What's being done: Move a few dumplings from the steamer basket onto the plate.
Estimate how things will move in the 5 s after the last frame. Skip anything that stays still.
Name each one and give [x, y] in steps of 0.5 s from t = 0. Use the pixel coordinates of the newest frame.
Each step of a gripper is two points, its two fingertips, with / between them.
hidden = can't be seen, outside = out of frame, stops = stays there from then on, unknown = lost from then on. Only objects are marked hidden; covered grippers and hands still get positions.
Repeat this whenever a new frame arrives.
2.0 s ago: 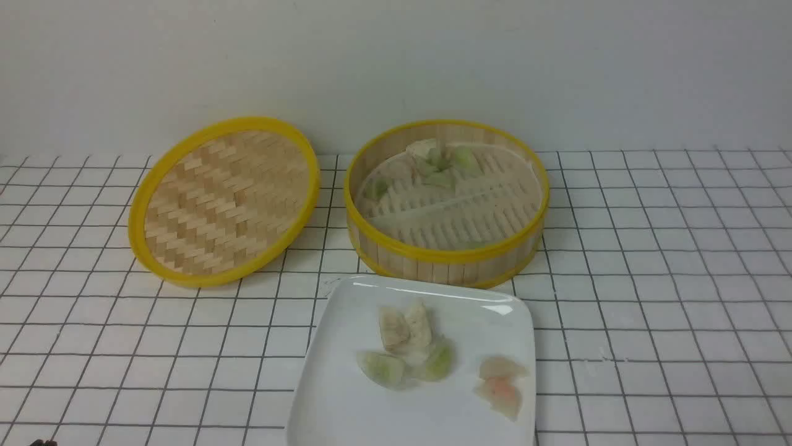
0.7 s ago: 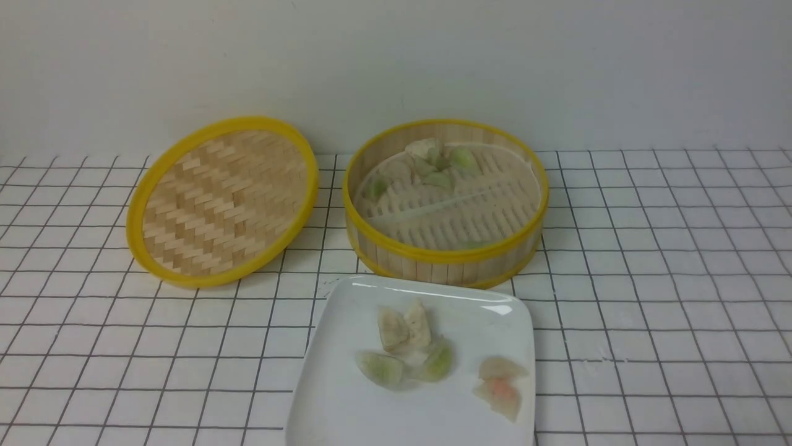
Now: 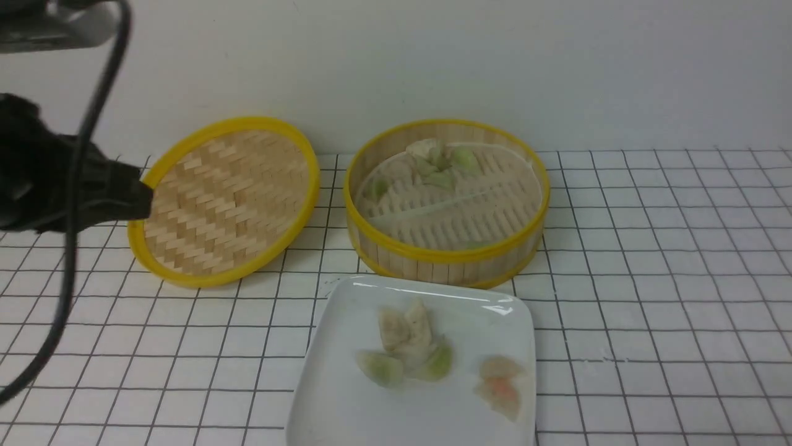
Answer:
green dumpling: [376, 190] [376, 190] [376, 190] hidden hidden hidden [376, 216] [379, 404] [361, 413] [358, 419] [358, 419]
robot's left gripper: [143, 204]/[143, 204] [328, 139]/[328, 139] [378, 159]/[391, 167] [379, 173]/[396, 185] [383, 186]/[392, 193] [374, 137]/[384, 144] [362, 229]/[374, 234] [389, 396]/[400, 407] [399, 233]/[422, 250] [405, 135]/[406, 136] [400, 154]/[421, 170]

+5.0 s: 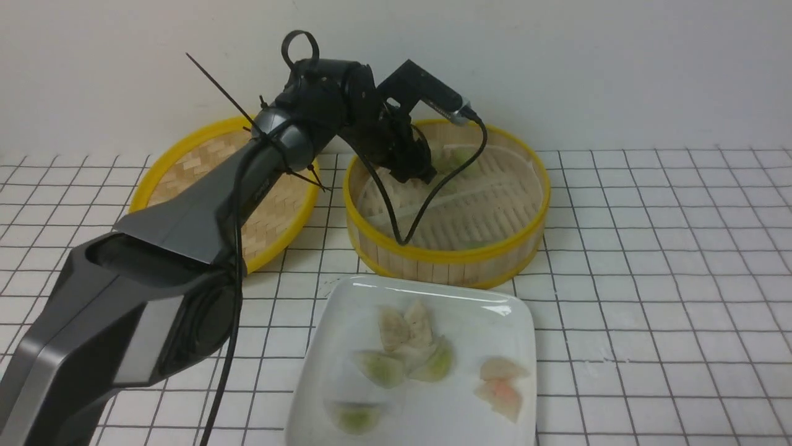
robot's left gripper: [400, 154]/[421, 170] [399, 167]/[419, 183] [395, 157]/[416, 171] [381, 54]/[409, 68] [352, 315]/[382, 335] [393, 381]/[422, 408] [405, 290]/[415, 298] [227, 131]/[227, 131] outside outside [22, 415]/[22, 415]

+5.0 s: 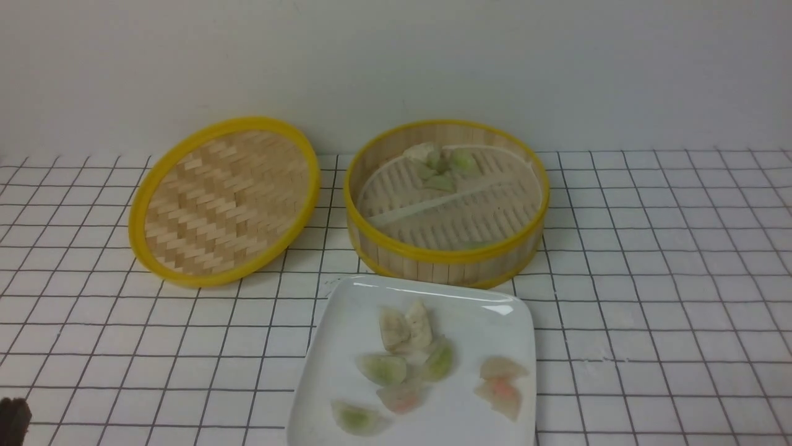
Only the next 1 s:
robot's left gripper: [22, 415]/[22, 415] outside outside

